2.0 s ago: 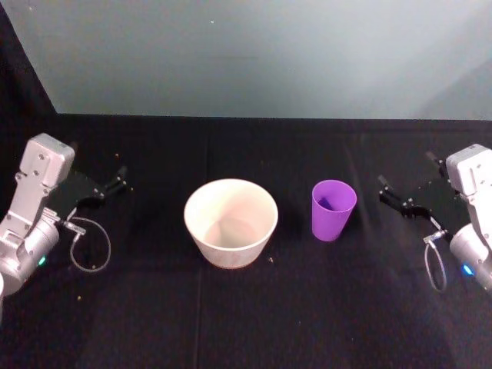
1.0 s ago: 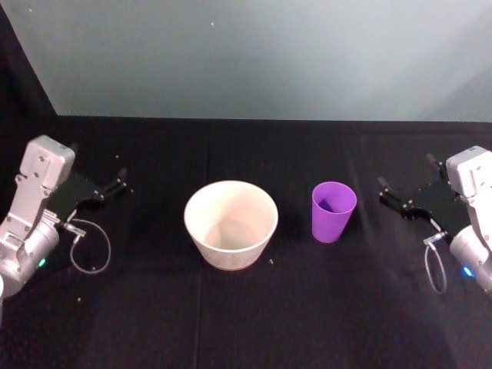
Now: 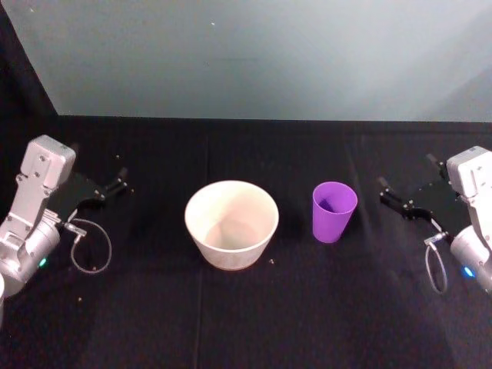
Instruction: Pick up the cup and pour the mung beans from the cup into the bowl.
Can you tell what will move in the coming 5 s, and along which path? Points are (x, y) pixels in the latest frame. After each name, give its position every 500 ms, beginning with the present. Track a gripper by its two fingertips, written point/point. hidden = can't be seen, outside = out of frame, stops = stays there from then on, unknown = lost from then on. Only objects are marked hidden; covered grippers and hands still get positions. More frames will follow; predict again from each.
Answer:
purple plastic cup: (333, 210) (333, 210) (333, 210) (333, 210) (333, 210) (332, 208) (326, 205) (325, 204) (324, 203) (329, 192) (351, 142)
robot's right gripper: (374, 179)/(418, 155) (374, 179)/(418, 155) (373, 198)/(416, 173) (358, 233)/(395, 209) (324, 230)/(359, 207) (307, 211)/(343, 190) (298, 205)/(333, 184) (291, 199)/(326, 178) (292, 198)/(324, 178) (298, 190)/(325, 174) (316, 135)/(345, 118)

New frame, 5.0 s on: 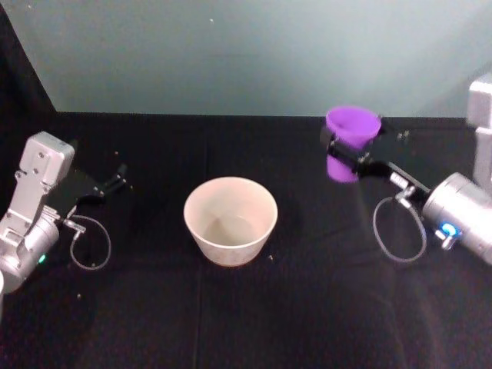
purple plastic cup: (351, 142) (367, 108) (371, 110) (371, 110) (373, 110) (374, 110) (374, 110) (374, 109) (373, 107) stops
robot's right gripper: (316, 135)/(345, 118) (329, 99)/(362, 80) stops

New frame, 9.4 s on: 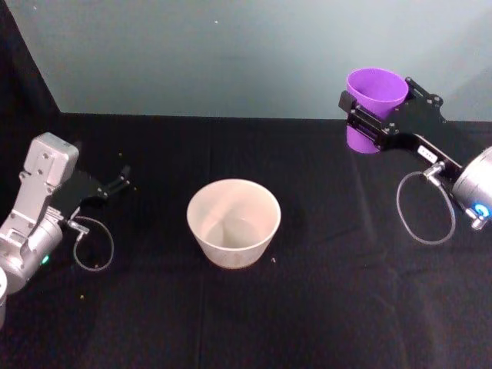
purple plastic cup: (374, 108) (374, 109) (374, 109) (374, 110) (374, 110) (370, 106) (352, 101) (335, 96) (307, 106) (284, 130) (278, 147)
robot's right gripper: (331, 99)/(364, 78) (331, 99)/(364, 78) (331, 99)/(364, 78) (331, 99)/(364, 78) (331, 99)/(364, 78) (331, 99)/(364, 78) (331, 99)/(364, 78) (305, 90)/(337, 69) (271, 107)/(298, 79) (259, 148)/(270, 109) (257, 164)/(258, 125)

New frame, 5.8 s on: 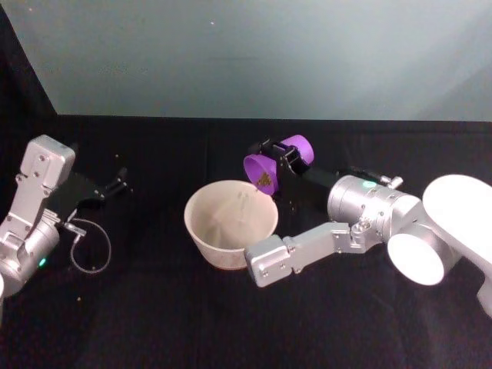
purple plastic cup: (278, 163) (276, 163) (276, 160) (279, 154) (292, 147) (316, 152) (336, 178) (334, 180) (332, 181) (337, 201) (340, 205)
green mung beans: (266, 179) (247, 206) (234, 225) (231, 231) stops
robot's right gripper: (256, 179)/(246, 147) (256, 180)/(242, 152) (257, 174)/(239, 151) (259, 170)/(238, 151) (264, 161)/(255, 131) (295, 150)/(316, 115) (302, 173)/(332, 153) (303, 177)/(333, 159) (300, 176)/(329, 154) (306, 198)/(331, 174) (309, 203)/(335, 184)

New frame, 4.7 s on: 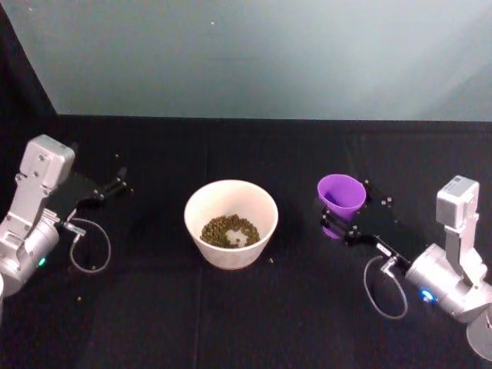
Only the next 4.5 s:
purple plastic cup: (341, 204) (339, 205) (336, 205) (330, 204) (329, 206) (331, 209) stops
robot's right gripper: (309, 200)/(335, 179) (310, 203)/(337, 186) (304, 197)/(332, 180) (298, 197)/(325, 182) (296, 199)/(327, 181) (295, 199)/(332, 177) (317, 177)/(358, 157) (372, 157)/(423, 144) (391, 157)/(446, 147) (390, 157)/(444, 147)

